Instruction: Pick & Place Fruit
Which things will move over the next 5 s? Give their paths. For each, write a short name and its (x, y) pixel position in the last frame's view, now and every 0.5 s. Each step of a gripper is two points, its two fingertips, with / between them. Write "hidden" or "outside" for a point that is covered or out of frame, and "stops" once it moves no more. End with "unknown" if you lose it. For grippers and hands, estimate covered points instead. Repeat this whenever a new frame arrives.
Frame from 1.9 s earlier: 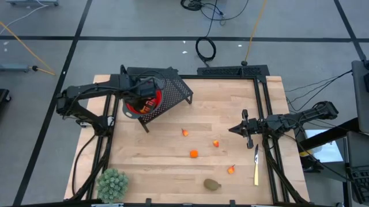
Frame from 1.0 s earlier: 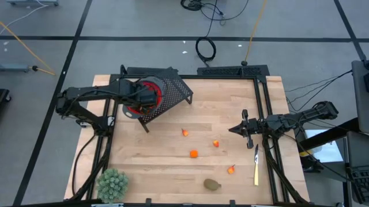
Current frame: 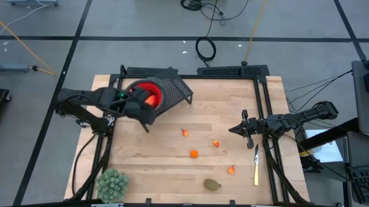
robot's left gripper: (144, 102)/(152, 109) (145, 105)/(153, 112) (144, 106)/(148, 110) (146, 109)/(146, 110) (141, 109)/(141, 109) (138, 112)/(138, 112) (132, 110)/(132, 111) (128, 110)/(128, 110) (128, 111)/(128, 111) (124, 110)/(124, 111) (127, 120)/(127, 120)
robot's right gripper: (229, 131)/(229, 131) (229, 131)/(229, 131) (229, 131)/(229, 131) (226, 135)/(226, 135) (222, 135)/(222, 135) (220, 137)/(220, 137) (217, 141)/(217, 141) (215, 142)/(215, 142) (218, 145)/(218, 145) (216, 142)/(216, 141) (214, 140)/(217, 137)

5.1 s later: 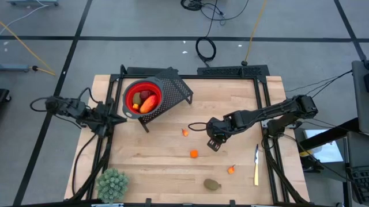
small red-yellow pear: hidden hidden hidden hidden hidden hidden (195, 155) (204, 149) (195, 143) (187, 134) (187, 122)
robot's left gripper: (128, 121)/(128, 121) (127, 123)/(127, 123) (127, 122)/(127, 123) (127, 122)/(127, 123) (127, 122)/(127, 122) (127, 122)/(127, 122) (127, 122)/(127, 122) (127, 122)/(127, 123) (127, 122)/(127, 123) (126, 120)/(126, 121) (140, 123)/(140, 123)
robot's right gripper: (214, 141)/(217, 136) (216, 142)/(222, 136) (214, 145)/(220, 140) (214, 146)/(219, 140) (216, 144)/(219, 140) (212, 150)/(213, 148) (196, 159)/(195, 157) (204, 151)/(200, 149) (196, 146)/(192, 144) (185, 137)/(185, 133) (185, 124)/(186, 120)

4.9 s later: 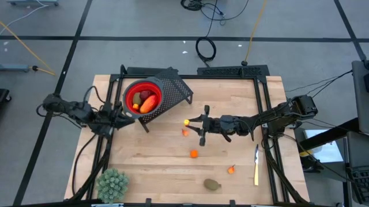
small red-yellow pear: (187, 122) (187, 122) (188, 125) (188, 128) (188, 131) (188, 132) (189, 132) hidden hidden hidden hidden
robot's left gripper: (136, 122)/(136, 122) (156, 127)/(156, 127) (173, 132)/(173, 132) (186, 133)/(186, 133) (187, 133)/(188, 134) (185, 131)/(192, 137) (185, 128)/(193, 134) (184, 125)/(192, 131) (185, 126)/(193, 131) (188, 128)/(191, 130) (185, 129)/(188, 131)
robot's right gripper: (185, 125)/(186, 121) (186, 124)/(187, 120) (187, 127)/(188, 123) (188, 132)/(188, 128) (188, 133)/(188, 129) (188, 133)/(188, 129) (188, 134)/(188, 129) (188, 134)/(188, 130) stops

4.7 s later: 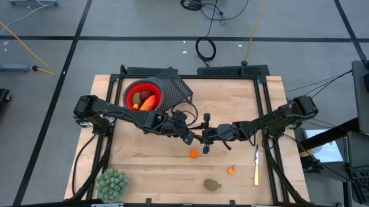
small red-yellow pear: hidden hidden hidden hidden (171, 109) (168, 103) (166, 96) (153, 85) (141, 83) hidden hidden
robot's left gripper: (188, 129)/(190, 131) (183, 129)/(185, 131) (179, 121)/(181, 123) (175, 112)/(177, 114) (174, 110)/(176, 113) (184, 112)/(184, 116) (183, 107)/(184, 112) (152, 77)/(156, 80) (144, 78)/(147, 80) (137, 90)/(140, 91) (133, 99)/(136, 100)
robot's right gripper: (188, 135)/(189, 130) (191, 137)/(192, 129) (196, 135)/(196, 133) (207, 132)/(207, 132) (221, 126)/(221, 126) (229, 130)/(229, 130) (232, 133)/(232, 133) stops

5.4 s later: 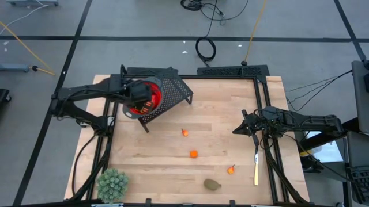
robot's left gripper: (137, 103)/(140, 104) (136, 104)/(139, 105) (136, 104)/(140, 106) (133, 104)/(141, 107) (148, 100)/(155, 104) (174, 115)/(177, 122) (182, 135)/(187, 141) (184, 149)/(190, 150) (184, 150)/(191, 150) (187, 147)/(194, 149) (190, 143)/(197, 142)
robot's right gripper: (233, 133)/(233, 133) (233, 133)/(233, 133) (233, 133)/(233, 133) (231, 126)/(231, 126) (231, 122)/(231, 122) stops

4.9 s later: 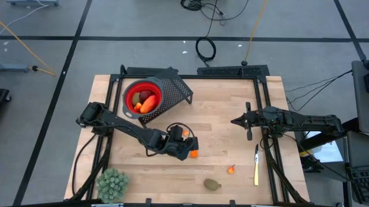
robot's left gripper: (190, 143)/(197, 143) (190, 146)/(197, 144) (186, 141)/(193, 138) (183, 138)/(190, 134) (182, 136)/(189, 132) (183, 136)/(189, 132) (182, 134)/(189, 130) (181, 136)/(188, 132) stops

